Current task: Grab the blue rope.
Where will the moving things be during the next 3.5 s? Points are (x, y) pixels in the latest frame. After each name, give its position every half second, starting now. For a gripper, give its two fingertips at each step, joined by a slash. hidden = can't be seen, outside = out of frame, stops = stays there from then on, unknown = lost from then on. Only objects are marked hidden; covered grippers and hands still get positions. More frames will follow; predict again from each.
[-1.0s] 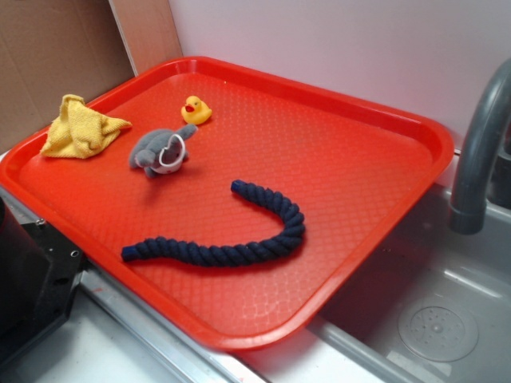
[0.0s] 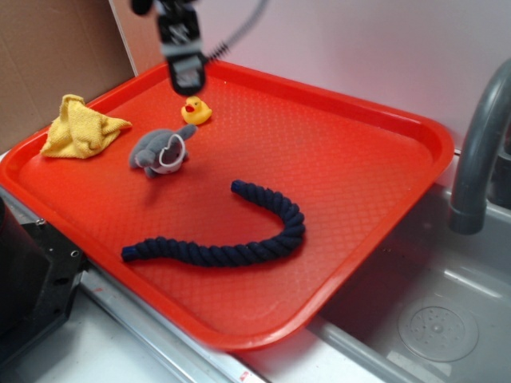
blue rope: (236, 238) (236, 238) (236, 238) (236, 238) (241, 233) (245, 232) (209, 177) (229, 77)
robot's right gripper: (195, 49)/(202, 79) (226, 67)/(226, 103) (251, 82)/(230, 125) (300, 158)/(247, 196) (333, 189)/(286, 219) (322, 194)/(298, 208) (234, 110)/(219, 124) (180, 7)/(181, 18)

